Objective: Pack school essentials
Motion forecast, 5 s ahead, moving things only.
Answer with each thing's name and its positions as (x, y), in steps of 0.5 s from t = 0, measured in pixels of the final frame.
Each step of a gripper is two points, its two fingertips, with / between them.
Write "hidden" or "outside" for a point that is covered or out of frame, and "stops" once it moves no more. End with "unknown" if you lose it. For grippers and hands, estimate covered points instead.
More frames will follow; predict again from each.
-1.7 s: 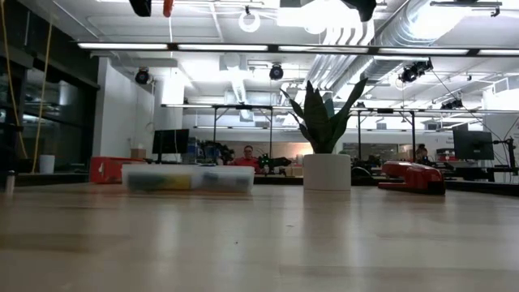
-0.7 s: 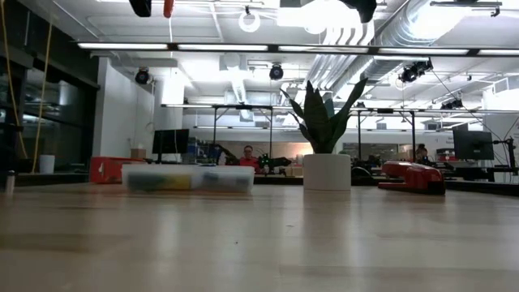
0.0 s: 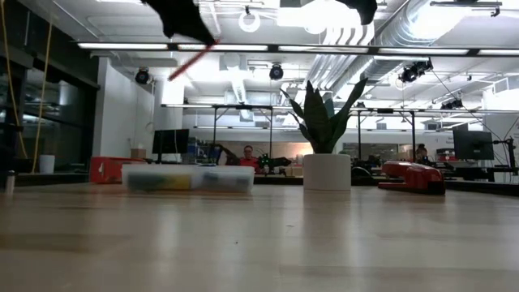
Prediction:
red pen: (194, 60) (191, 123) (186, 156) (185, 164) stops
robot's left gripper: (213, 43)/(213, 43) (220, 124)/(220, 124) (210, 158)/(210, 158) (206, 160)/(206, 161) (207, 153)/(206, 154) outside outside stops
robot's right gripper: outside outside outside outside outside outside outside outside outside (416, 18)/(405, 46) outside

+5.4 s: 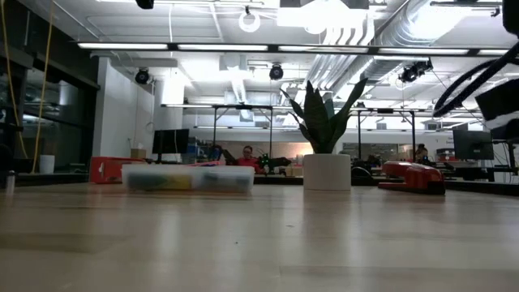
pink eraser: hidden hidden hidden hidden hidden (428, 89) (294, 1) hidden hidden hidden hidden
robot's right gripper: outside outside outside outside outside (361, 85)/(361, 85) outside outside outside outside outside

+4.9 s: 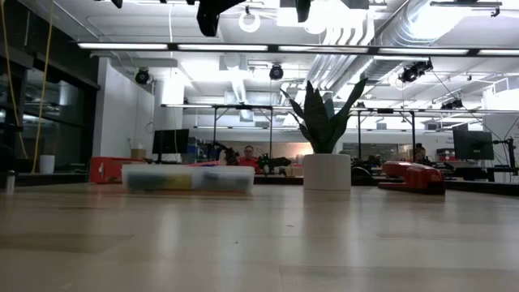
pink eraser: hidden hidden hidden hidden hidden (184, 127) (183, 159) (190, 159) (197, 159) (199, 161) (199, 157)
robot's left gripper: outside outside outside outside (194, 27)/(194, 27) (161, 161)/(161, 161) (202, 151)/(202, 151) (207, 150)/(208, 149) (209, 159)/(211, 158) (206, 161)/(209, 160) (204, 160)/(211, 156)

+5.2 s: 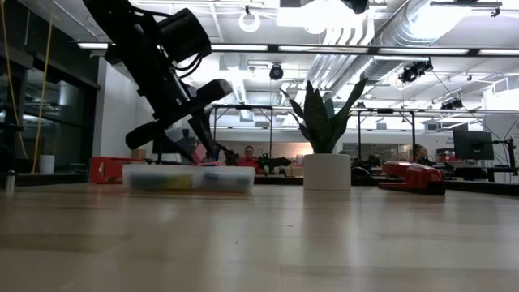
pink eraser: (199, 153) (188, 153) (177, 153) (183, 157) (195, 164) (200, 166) stops
robot's left gripper: (201, 162)/(214, 155) (196, 155)/(213, 148) (179, 157)/(194, 155) (198, 149)/(207, 149) (206, 120)/(215, 116) outside outside outside outside outside (139, 24)/(139, 24)
robot's right gripper: outside outside outside outside (277, 4)/(283, 28) outside outside outside outside outside outside

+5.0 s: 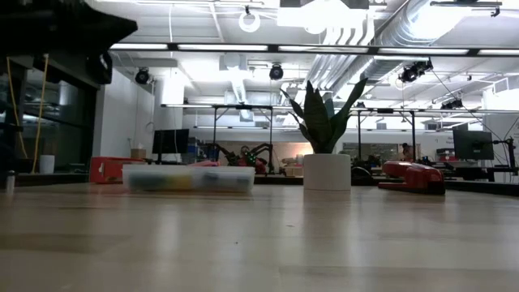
robot's left gripper: (139, 24)/(139, 24) (131, 43)/(131, 43) (132, 48)/(132, 48) (132, 48)/(132, 48) (132, 48)/(132, 48) (132, 49)/(132, 49) (131, 58)/(131, 58) stops
robot's right gripper: outside outside outside outside (408, 43)/(408, 43) (409, 73)/(409, 73) stops

